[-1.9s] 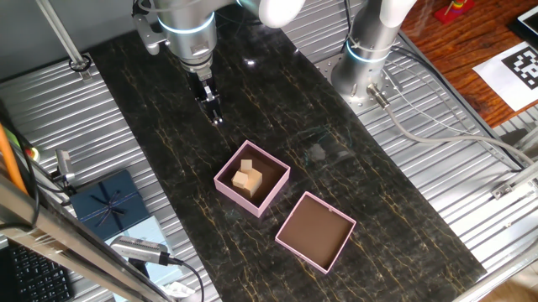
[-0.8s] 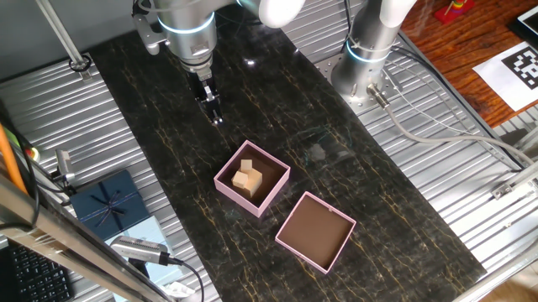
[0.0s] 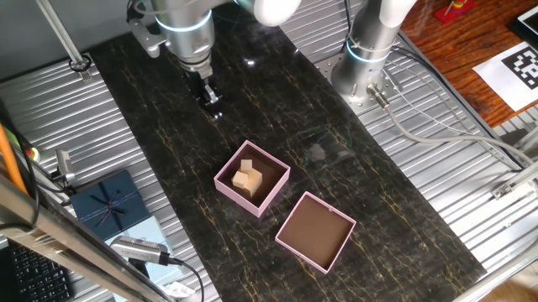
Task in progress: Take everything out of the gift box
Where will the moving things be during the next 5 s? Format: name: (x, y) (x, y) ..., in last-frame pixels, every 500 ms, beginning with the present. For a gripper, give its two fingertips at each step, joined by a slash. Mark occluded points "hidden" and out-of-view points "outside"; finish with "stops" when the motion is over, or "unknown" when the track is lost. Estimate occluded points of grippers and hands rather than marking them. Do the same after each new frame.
gripper: (214, 119)/(200, 102) (209, 114)/(205, 110) (207, 111)/(207, 111) (207, 111)/(207, 111) (208, 111)/(208, 111) (207, 111)/(207, 111) (207, 111)/(207, 111) (207, 111)/(207, 111) (218, 129)/(218, 129) (234, 156)/(231, 153) (246, 173)/(236, 165)

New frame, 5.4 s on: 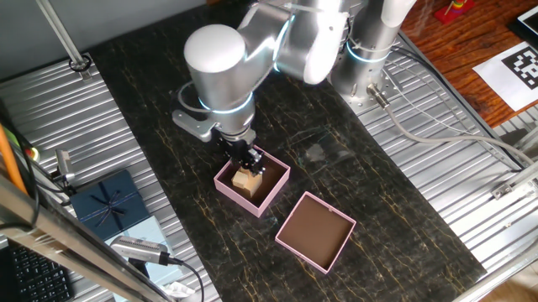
small wooden cube: (246, 166) (247, 167) (247, 168) (247, 167) (244, 163) (235, 149) (223, 138) (222, 144) (223, 147) (221, 150) (218, 156)
gripper: (252, 173)/(238, 164) (256, 172)/(240, 165) (255, 172)/(242, 166) (251, 170)/(243, 166) (250, 165)/(242, 160) (235, 144)/(227, 140) (224, 138)/(216, 135) (225, 145)/(218, 141) (226, 148)/(218, 145) stops

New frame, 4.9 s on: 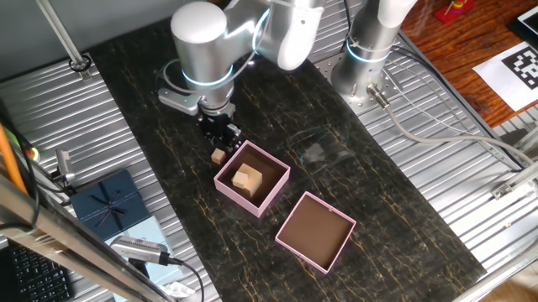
small wooden cube: (240, 180) (240, 180) (240, 180) (240, 180) (240, 180) (240, 180) (236, 173) (230, 162) (220, 156) (213, 157) (210, 170)
gripper: (227, 149)/(218, 145) (227, 144)/(215, 139) (233, 166)/(215, 156) (239, 179)/(220, 168) (246, 181)/(228, 171) (248, 185)/(229, 174) (244, 183)/(232, 176) (234, 165)/(226, 160) (218, 151)/(210, 147) (219, 155)/(210, 152) (222, 154)/(209, 149)

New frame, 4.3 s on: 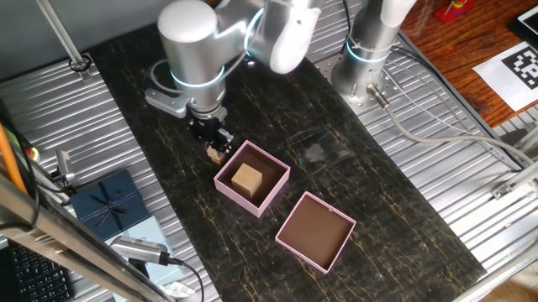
small wooden cube: (214, 152) (211, 165) (208, 178) stops
large wooden cube: (247, 180) (247, 180) (247, 180) (247, 180) (247, 180) (247, 180) (247, 180) (246, 181) (245, 178) (237, 166) (222, 150)
gripper: (219, 154)/(210, 150) (220, 156)/(209, 152) (228, 152)/(211, 145) (247, 164)/(221, 152) (253, 174)/(228, 162) (258, 180)/(233, 168) (260, 183)/(235, 170) (260, 185)/(237, 173) (257, 184)/(238, 173) (251, 169)/(233, 159) (234, 148)/(215, 139)

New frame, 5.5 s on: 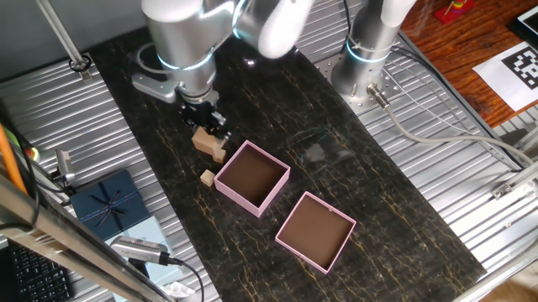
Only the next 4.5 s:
large wooden cube: (208, 140) (211, 148) stops
gripper: (218, 141)/(199, 133) (219, 151)/(201, 143) (221, 150)/(202, 144) (222, 142)/(196, 133) (225, 145)/(202, 134) (236, 162)/(229, 157) (244, 177)/(244, 177) stops

